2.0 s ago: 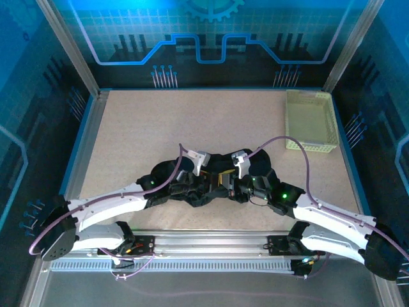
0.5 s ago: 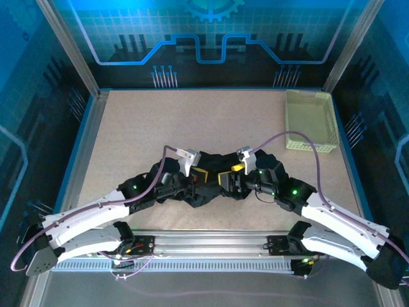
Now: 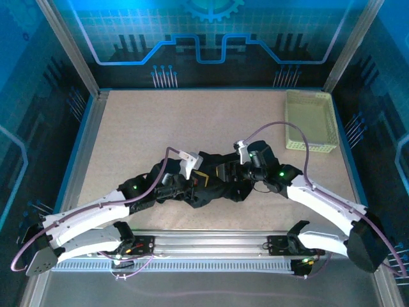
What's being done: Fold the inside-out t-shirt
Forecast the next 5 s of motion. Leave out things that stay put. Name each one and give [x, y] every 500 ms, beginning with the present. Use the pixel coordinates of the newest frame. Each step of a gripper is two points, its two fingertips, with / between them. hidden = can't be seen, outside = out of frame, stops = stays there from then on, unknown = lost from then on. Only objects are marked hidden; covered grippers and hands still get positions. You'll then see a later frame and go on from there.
robot's left gripper: [207, 178]/[208, 178] [204, 180]/[204, 180] [189, 171]/[189, 171] [186, 170]/[187, 170] [182, 169]/[183, 169] [176, 169]/[176, 169] [185, 161]/[185, 161] [212, 177]/[213, 177] [188, 175]/[199, 179] [142, 182]/[156, 175] [151, 190]/[159, 186]
robot's right gripper: [218, 169]/[232, 166] [227, 173]/[227, 173] [224, 177]/[235, 172] [222, 181]/[231, 176] [234, 176]/[234, 175] [254, 166]/[254, 166] [248, 160]/[261, 157] [240, 165]/[255, 162] [237, 170]/[252, 167] [204, 195]/[221, 182] [216, 189]/[230, 181]

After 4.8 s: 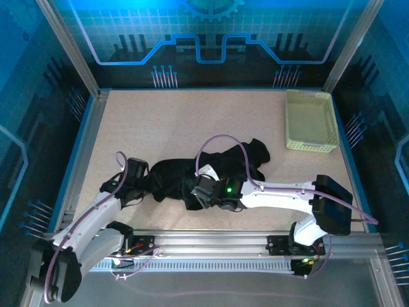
robot's left gripper: [145, 188]/[157, 181] [158, 187]/[159, 186] [159, 183]/[159, 183] [159, 182]/[159, 182] [151, 160]/[151, 160] [154, 144]/[156, 143] [150, 163]/[160, 158] [156, 168]/[166, 162] [153, 163]/[165, 157] [159, 160]/[165, 157] [158, 161]/[166, 158]
robot's right gripper: [205, 193]/[222, 182] [228, 185]/[240, 180] [223, 197]/[236, 188] [231, 190]/[232, 189] [260, 167]/[260, 166] [296, 153]/[297, 153] [292, 157]/[293, 157] [290, 159]/[291, 159] stops

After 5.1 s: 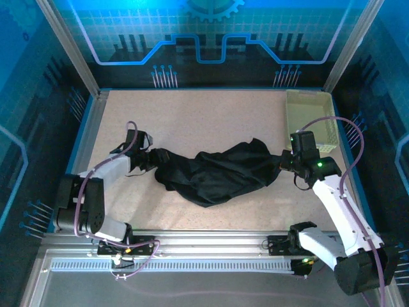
black t-shirt: [216, 173] [216, 173] [220, 165] [230, 145] [243, 132] [244, 123] [249, 132] [244, 129] [237, 138] [230, 147] [223, 156]
robot's left gripper: [158, 163]/[166, 159] [161, 165]/[166, 163] [162, 161]/[164, 161] [153, 140]/[153, 140] [120, 95]/[120, 95] [141, 102]/[142, 102] [146, 105]/[146, 105] [125, 106]/[125, 106] [109, 106]/[109, 106] [141, 105]/[141, 105] [140, 119]/[154, 110]
robot's right gripper: [288, 159]/[289, 159] [289, 158]/[289, 159] [289, 158]/[289, 158] [296, 140]/[296, 140] [393, 84]/[394, 84] [334, 66]/[335, 66] [369, 67]/[370, 67] [354, 71]/[355, 71] [383, 73]/[384, 73] [312, 55]/[313, 56] [264, 69]/[283, 70]

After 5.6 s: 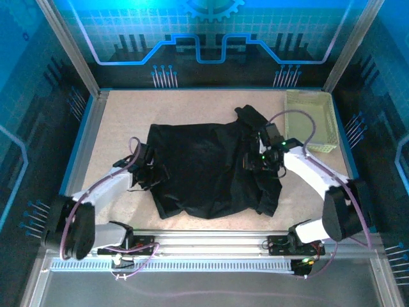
black t-shirt: [215, 166] [215, 151] [213, 135] [213, 135] [213, 135] [213, 136] [217, 140] [216, 153] stops
robot's left gripper: [155, 182]/[167, 176] [165, 155]/[174, 148] [155, 153]/[168, 147] [156, 176]/[167, 171] [157, 180]/[162, 177] [161, 179]/[161, 179] [149, 163]/[149, 163] [133, 137]/[133, 137] [139, 146]/[150, 139] [149, 155]/[157, 150] [148, 154]/[152, 152]
robot's right gripper: [248, 163]/[265, 165] [244, 146]/[258, 150] [255, 133]/[271, 137] [257, 164]/[272, 167] [256, 164]/[272, 167] [257, 166]/[271, 169] [279, 150]/[280, 150] [288, 123]/[288, 124] [270, 125]/[285, 128] [270, 142]/[285, 145] [271, 152]/[284, 156]

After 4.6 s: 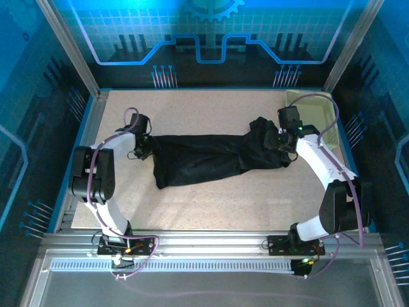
black t-shirt: [217, 155] [217, 155] [217, 155] [217, 155] [217, 155] [217, 155] [217, 155] [218, 158] [221, 159] [250, 131] [229, 143]
robot's left gripper: [149, 154]/[156, 150] [148, 154]/[151, 152] [149, 152]/[150, 151] [151, 149]/[151, 149] [151, 149]/[151, 149] [151, 149]/[151, 149] [151, 149]/[151, 149] [145, 132]/[146, 132] [140, 129]/[140, 129] [123, 108]/[123, 108] [116, 88]/[117, 88]
robot's right gripper: [270, 142]/[285, 145] [271, 155]/[283, 158] [270, 162]/[282, 166] [271, 163]/[283, 167] [274, 164]/[282, 167] [276, 164]/[284, 167] [280, 164]/[280, 164] [294, 140]/[294, 140] [293, 146]/[294, 147] [394, 86]/[395, 87] [352, 64]/[352, 64]

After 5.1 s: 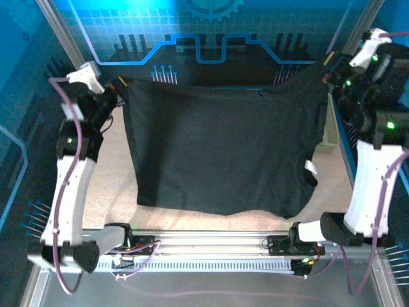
black t-shirt: [223, 146] [203, 85] [210, 68] [216, 121] [214, 128] [212, 134] [212, 140] [212, 144] [212, 150] stops
robot's left gripper: [120, 79]/[120, 79] [103, 33]/[103, 33] [108, 46]/[108, 46] [142, 125]/[142, 125] [136, 169]/[136, 169] [122, 156]/[122, 156] [119, 150]/[119, 150] [116, 154]/[116, 154] [126, 178]/[126, 178] [128, 173]/[129, 172] [131, 165]/[131, 165]
robot's right gripper: [333, 57]/[334, 57] [309, 11]/[309, 11] [306, 21]/[307, 21] [288, 133]/[288, 133] [289, 182]/[289, 182] [291, 178]/[291, 179] [296, 166]/[296, 166] [300, 163]/[300, 163] [293, 183]/[294, 184] [286, 176]/[286, 176] [283, 149]/[284, 149]

